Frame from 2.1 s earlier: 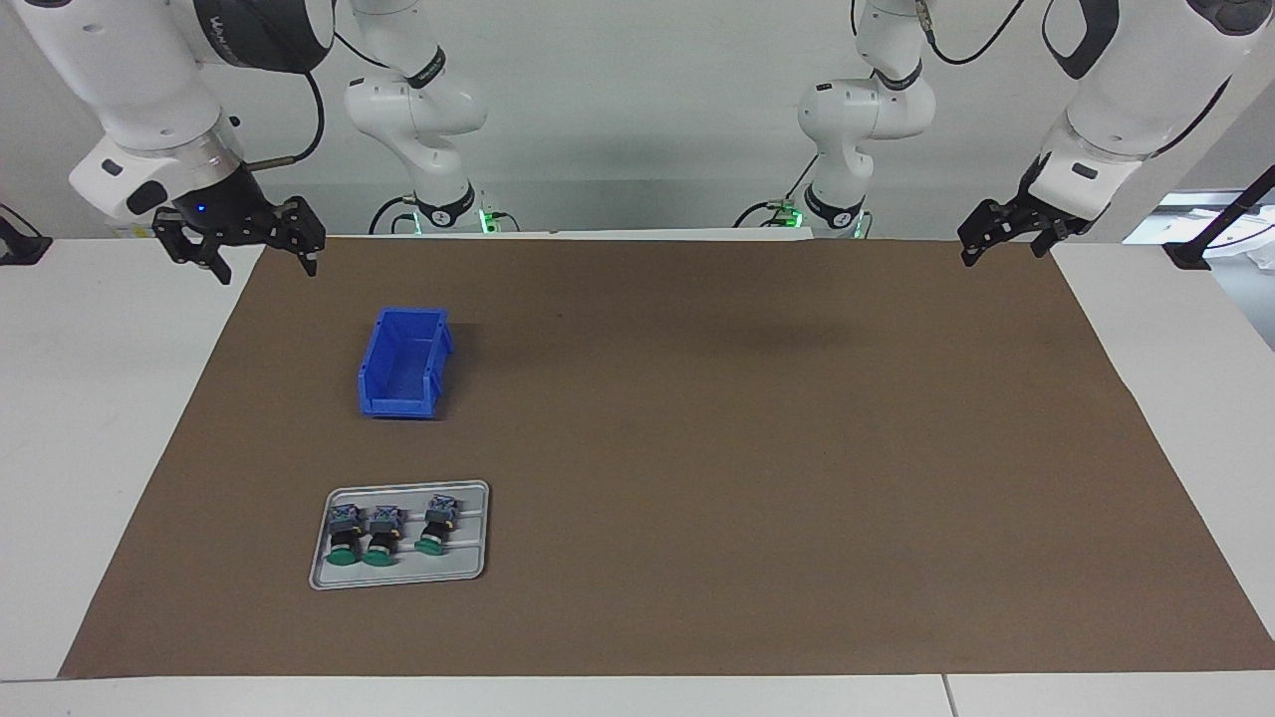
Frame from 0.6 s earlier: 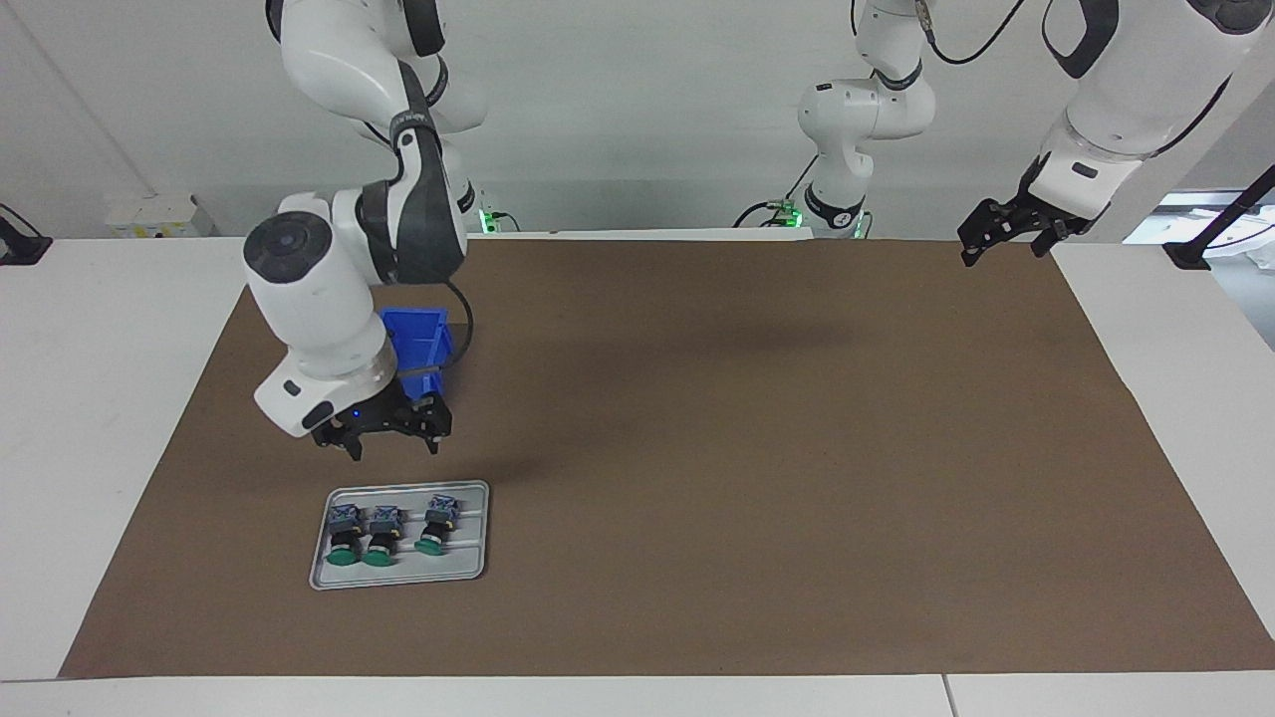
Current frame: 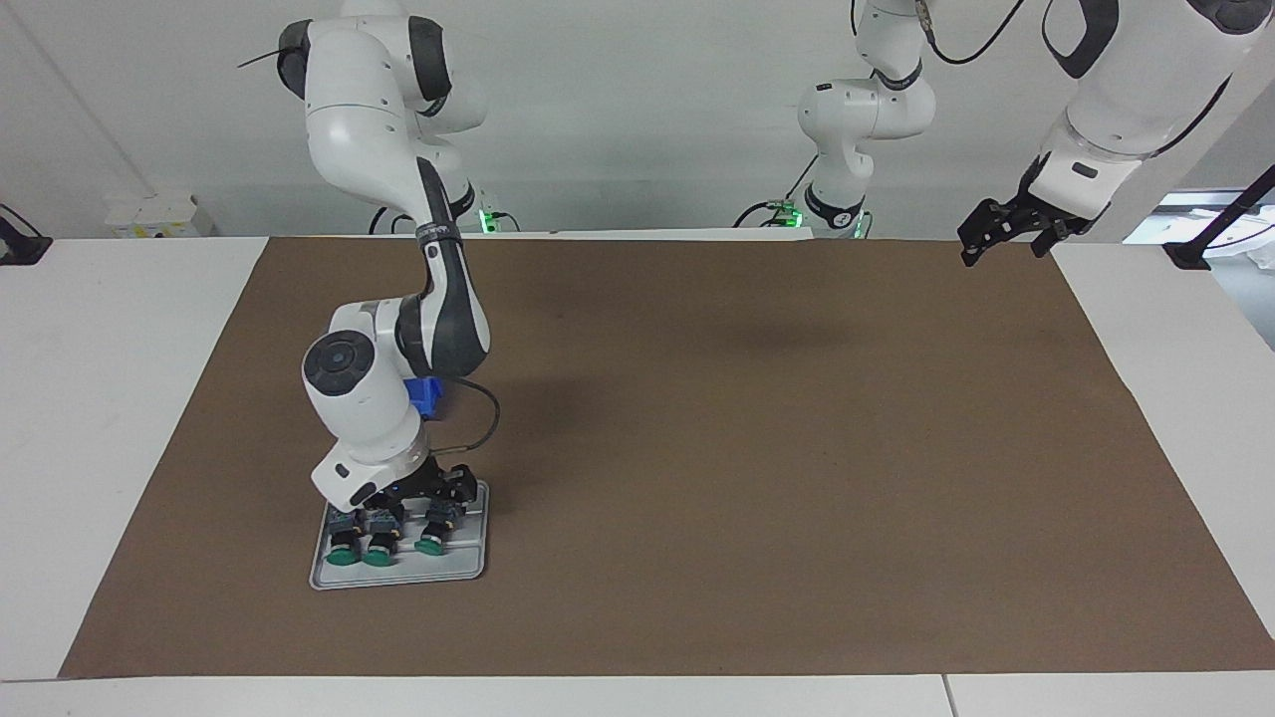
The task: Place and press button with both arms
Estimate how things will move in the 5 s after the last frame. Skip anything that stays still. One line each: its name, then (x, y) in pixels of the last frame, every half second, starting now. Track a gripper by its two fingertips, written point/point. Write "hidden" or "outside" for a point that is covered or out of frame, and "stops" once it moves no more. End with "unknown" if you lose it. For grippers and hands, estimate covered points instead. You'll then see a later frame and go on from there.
green push button: (436, 524) (436, 524) (435, 519) (485, 452) (613, 393) (632, 397) (652, 401) (667, 404) stops
robot's left gripper: (972, 259)/(1036, 250) (972, 259)/(1036, 250) (972, 260)/(1036, 250) (972, 260)/(1036, 250) (972, 260)/(1036, 250) (972, 260)/(1036, 250) (975, 260)/(1038, 250) (976, 260)/(1039, 249) (955, 267)/(1010, 245) (872, 297)/(913, 263) (791, 337)/(818, 294)
robot's right gripper: (402, 515)/(459, 510) (414, 513)/(457, 510) (419, 512)/(445, 510) (477, 435)/(504, 436) (615, 374)/(637, 386) (669, 393)/(677, 413) (676, 396)/(682, 418) (654, 361)/(669, 408) (487, 300)/(516, 347) (312, 254)/(370, 279) (269, 265)/(341, 270)

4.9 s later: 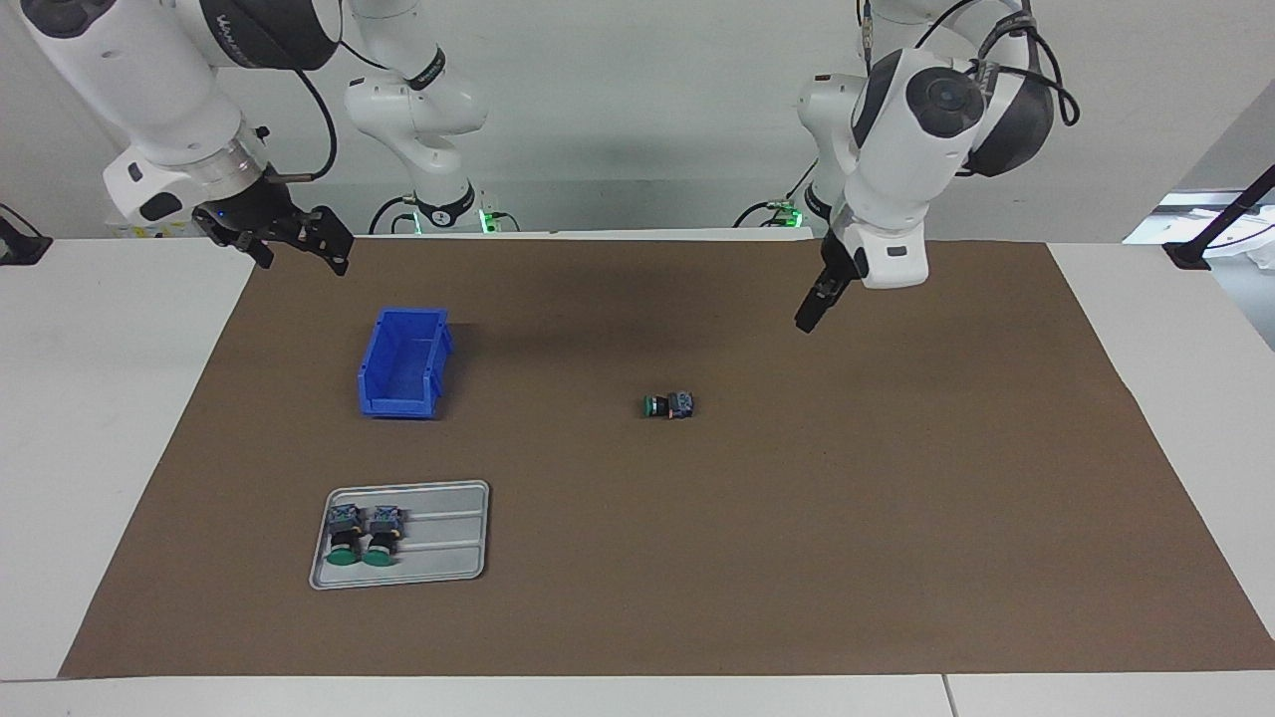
green push button: (667, 404) (667, 404) (667, 404) (667, 404) (667, 404) (667, 404) (668, 405) (669, 406) (669, 406) (689, 394) (699, 392)
robot's left gripper: (807, 327)/(836, 286) (734, 370)/(752, 325) (685, 394)/(697, 347) (669, 420)/(672, 373) (667, 431)/(668, 385) (658, 426)/(660, 385) (659, 425)/(660, 391) (658, 418)/(659, 402) (659, 418)/(659, 402) (680, 406)/(680, 389) (692, 401)/(692, 384)

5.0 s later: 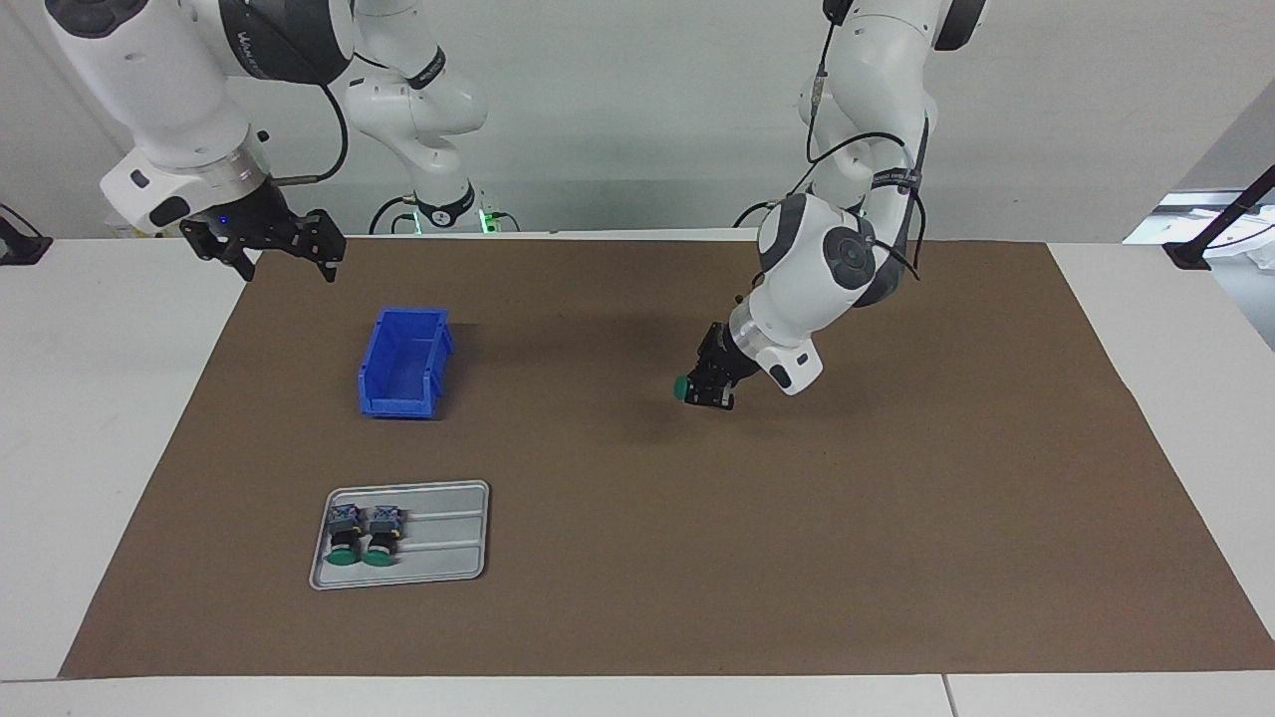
green push button: (699, 392) (698, 393) (697, 394) (696, 394) (697, 395) (697, 397) (697, 398) (695, 402) (701, 406) (716, 417) (719, 419)
robot's left gripper: (692, 402)/(692, 384) (687, 403)/(686, 385) (689, 405)/(685, 388) (691, 405)/(686, 389) (695, 403)/(689, 388) (696, 406)/(690, 390) (696, 407)/(690, 392) (698, 408)/(691, 391) (702, 411)/(692, 388) (717, 420)/(699, 382) (717, 419)/(698, 379)

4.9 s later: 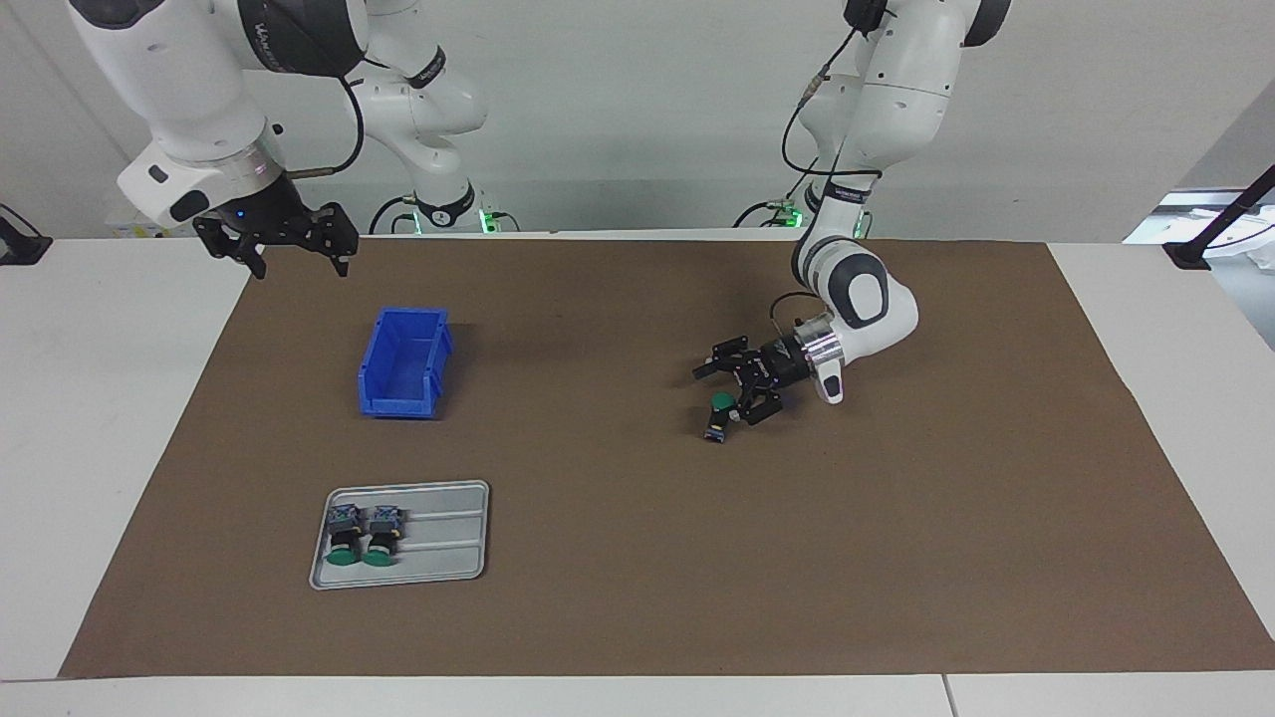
robot's left gripper: (716, 420)/(697, 379) (727, 416)/(705, 377) (732, 404)/(717, 361) (727, 406)/(718, 360) (733, 413)/(723, 364) (752, 416)/(742, 367) (735, 404)/(732, 379) (730, 401)/(731, 393) (724, 416)/(724, 410) stops
robot's right gripper: (264, 272)/(340, 270) (277, 273)/(352, 270) (335, 280)/(358, 278) (321, 279)/(369, 275) (316, 279)/(372, 274) (311, 279)/(373, 273) stops

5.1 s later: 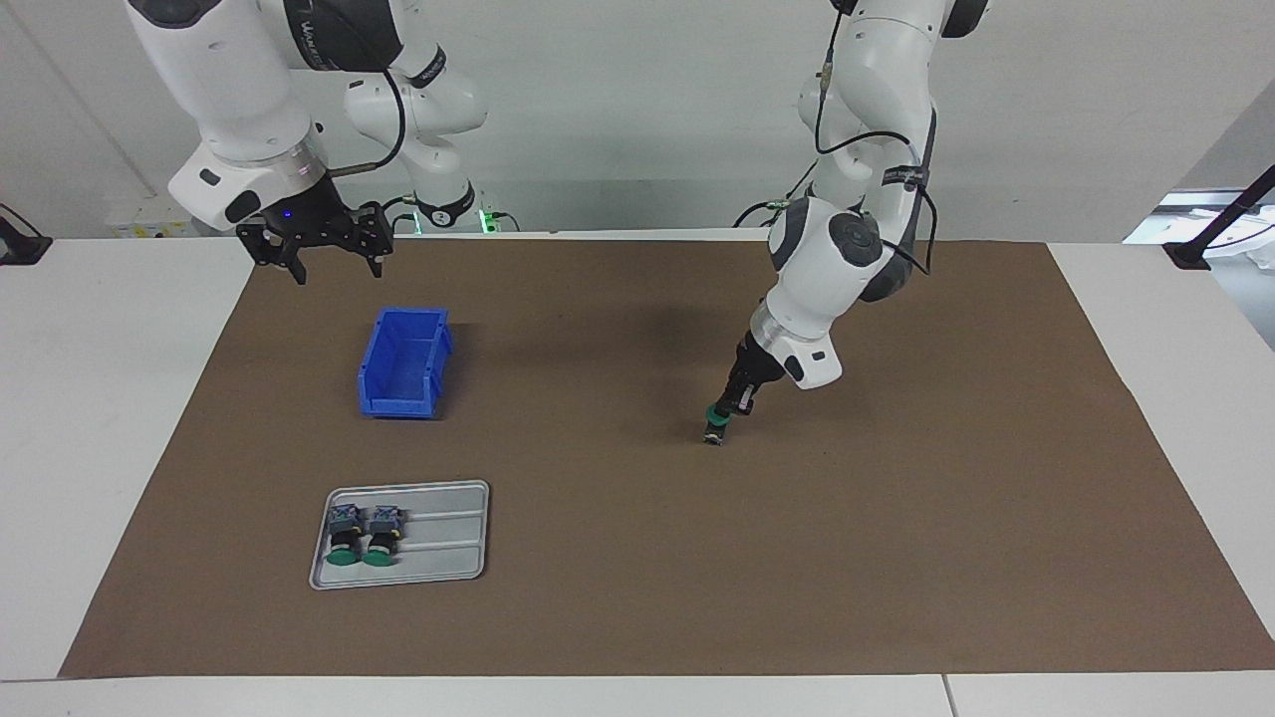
green push button: (717, 422) (717, 424) (717, 422) (717, 422) (717, 422) (717, 422) (717, 422) (712, 421) (637, 407) (471, 378) (384, 364)
robot's left gripper: (721, 415)/(722, 410) (721, 416)/(722, 411) (739, 400)/(741, 392) (818, 410)/(821, 376) (904, 396)/(923, 356) (959, 340)/(998, 310) (990, 282)/(1042, 260) (999, 257)/(1055, 236) (1000, 262)/(1059, 245) (1013, 257)/(1077, 248) (1007, 257)/(1071, 249)
robot's right gripper: (305, 277)/(375, 272) (305, 278)/(375, 272) (302, 277)/(377, 270) (399, 292)/(470, 287) (603, 341)/(667, 343) (703, 394)/(759, 404) (695, 424)/(747, 435) (701, 432)/(732, 438) (653, 422)/(675, 425) (437, 378)/(462, 375) (377, 375)/(399, 371)

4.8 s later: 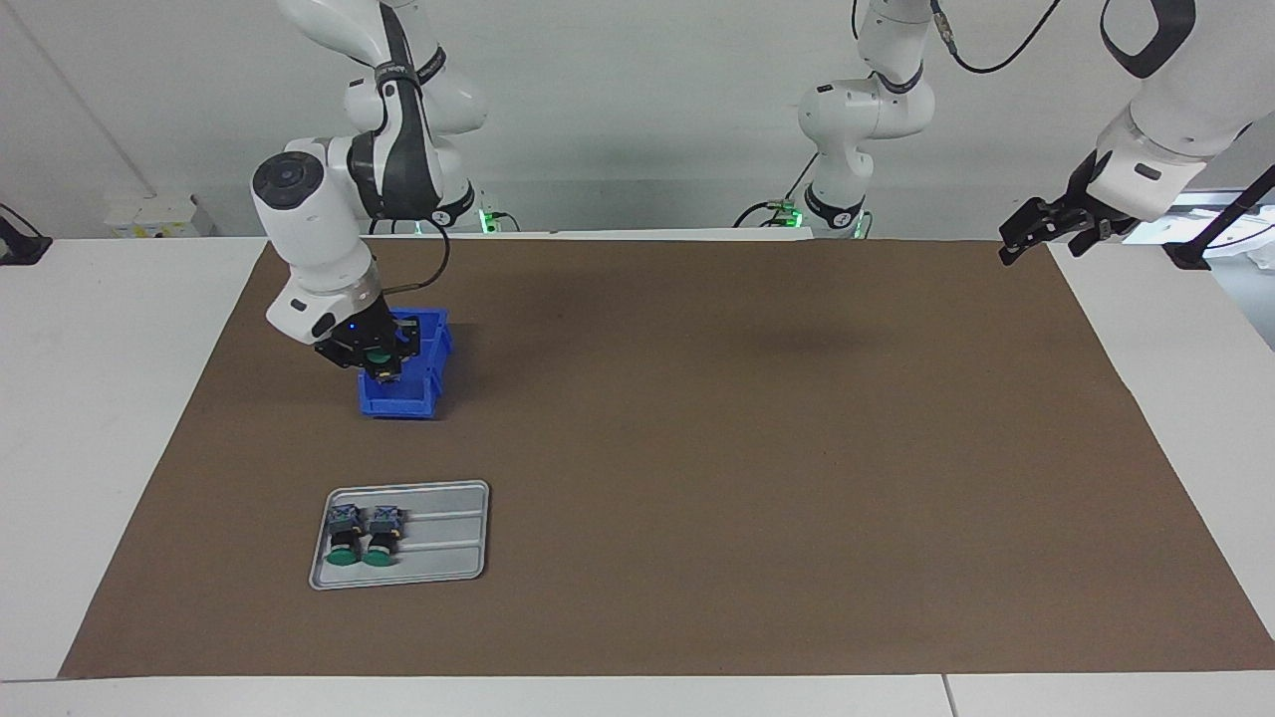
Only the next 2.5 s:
green push button: (380, 363) (391, 367) (395, 372) (399, 378) stops
robot's right gripper: (376, 374)/(399, 370) (387, 377)/(408, 373) (390, 377)/(412, 372) (386, 377)/(415, 371) (347, 359)/(404, 348) (283, 285)/(359, 274)

